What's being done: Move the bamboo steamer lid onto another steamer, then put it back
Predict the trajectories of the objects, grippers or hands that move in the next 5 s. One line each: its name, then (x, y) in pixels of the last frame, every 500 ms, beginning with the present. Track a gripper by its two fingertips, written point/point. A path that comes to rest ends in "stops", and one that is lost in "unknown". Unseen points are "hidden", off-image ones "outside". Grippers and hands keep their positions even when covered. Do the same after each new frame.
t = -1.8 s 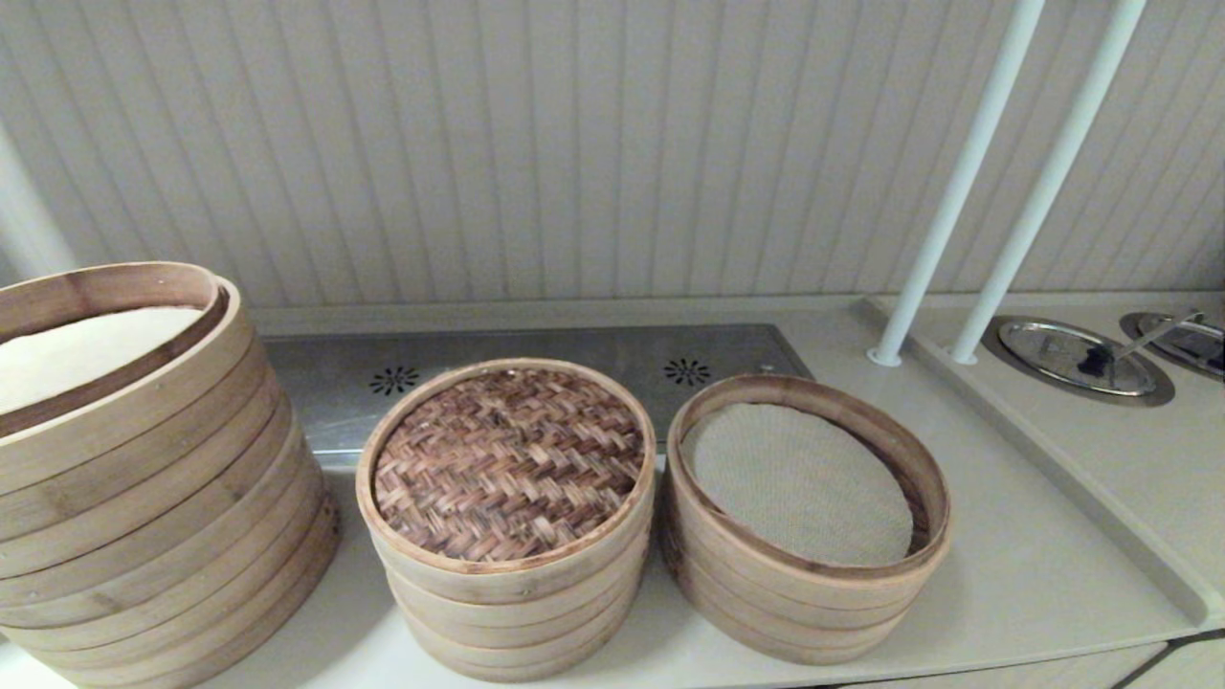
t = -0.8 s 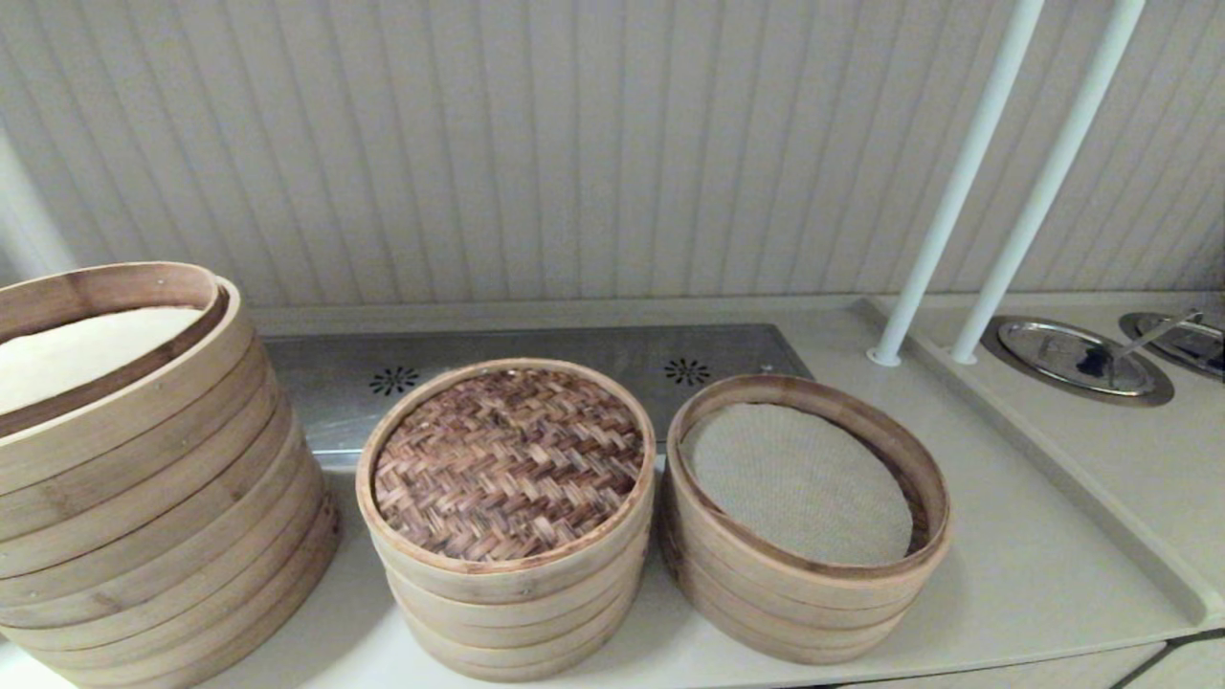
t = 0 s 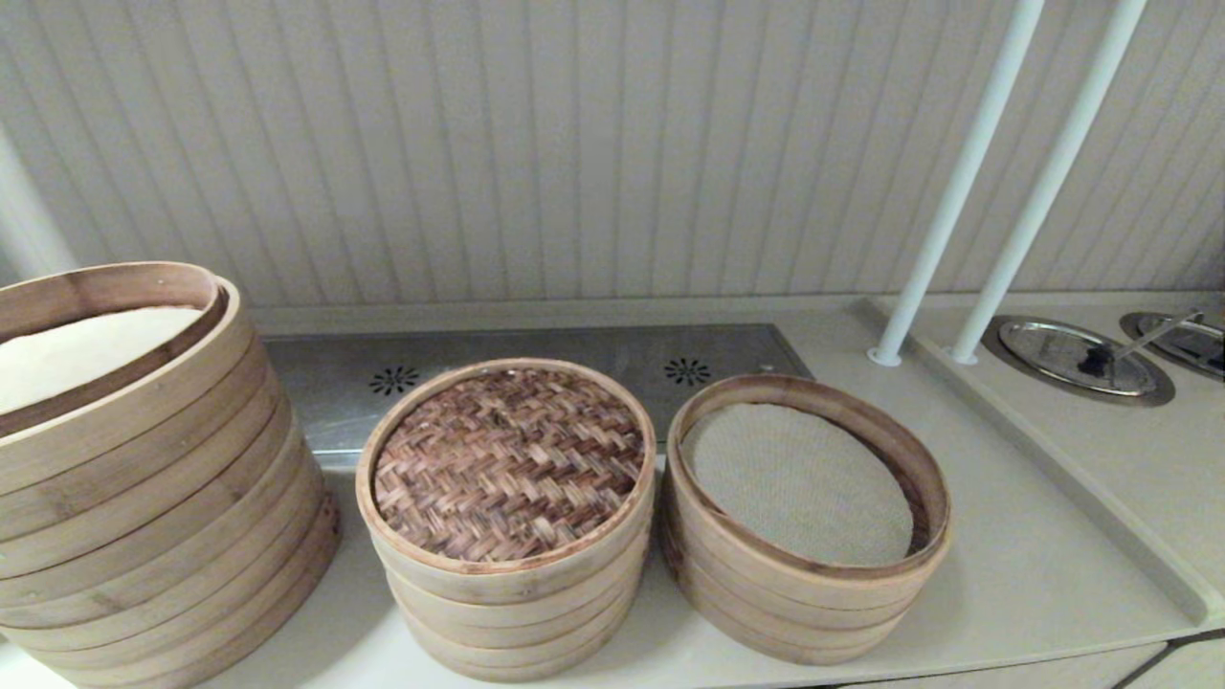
woven bamboo steamer lid: (505, 475) (505, 475) (505, 475) (505, 475) (505, 475) (505, 475) (505, 475) (505, 475) (506, 472) (520, 461) (581, 421)
robot's right gripper: outside (1170, 328)/(1175, 329) (818, 368)/(822, 368) (616, 389)/(658, 375) (513, 433)/(593, 401) (477, 439)/(568, 403) (467, 431)/(559, 395) (490, 419)/(538, 400) (511, 411)/(516, 409) (518, 388)/(523, 386) (545, 345)/(551, 343)

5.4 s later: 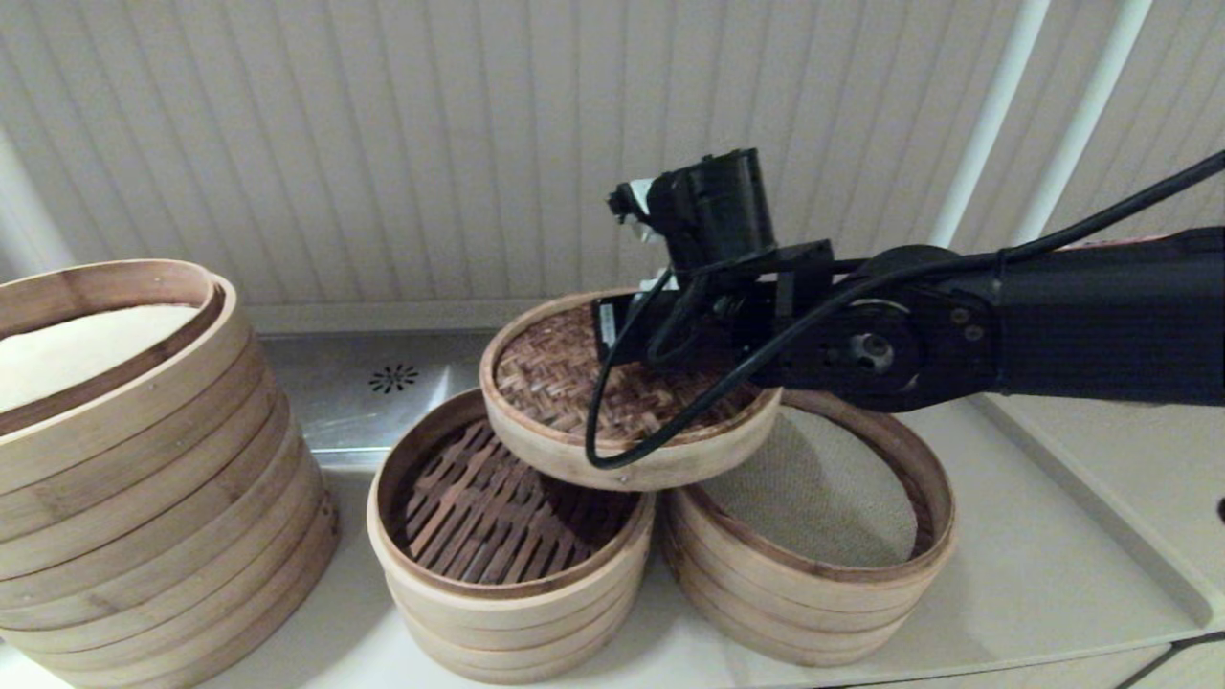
woven bamboo steamer lid: (630, 389) (777, 380) (835, 398) (827, 423) (829, 445) (831, 454) (828, 458) (826, 462) stops
robot's right gripper: (617, 312)/(622, 311) (766, 312)/(771, 311) (816, 328)/(821, 327) (811, 351)/(816, 351) (813, 373)/(818, 373) (815, 379)/(820, 379) (811, 398)/(817, 397) (807, 386)/(812, 385) (808, 405)/(813, 404) stops

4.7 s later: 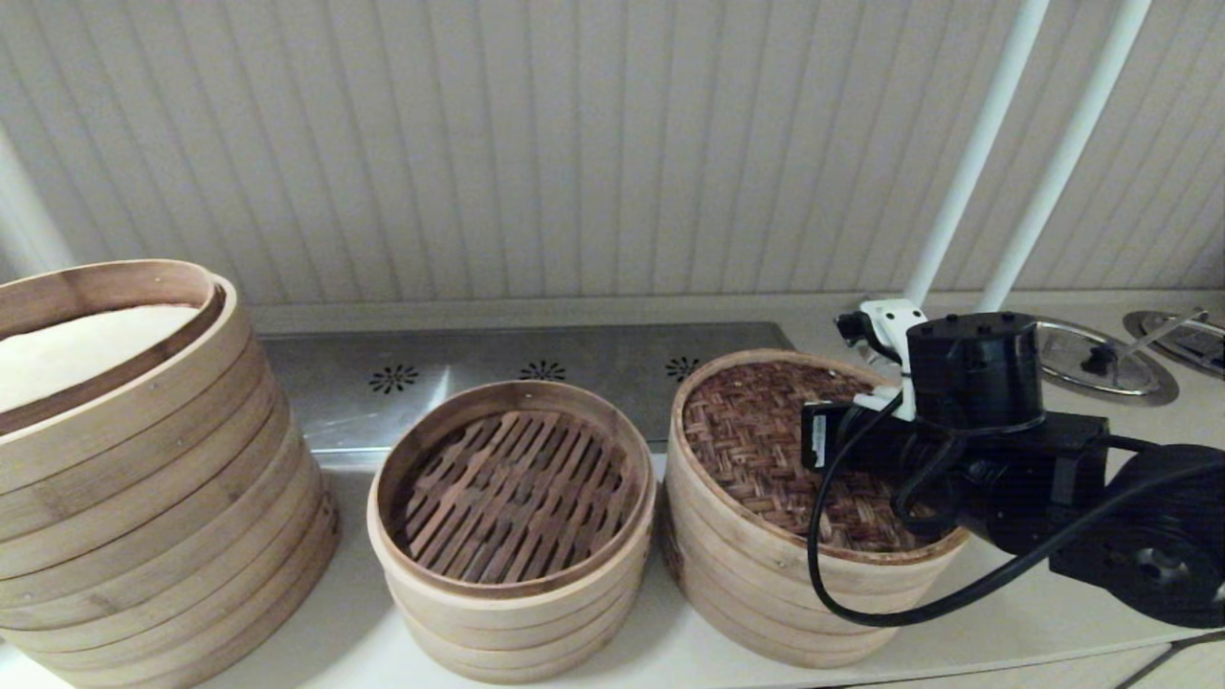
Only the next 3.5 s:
robot's right gripper: (807, 405)/(812, 404) (795, 408)/(817, 405) (794, 376)/(864, 371) (984, 346)/(989, 345) outside outside outside outside

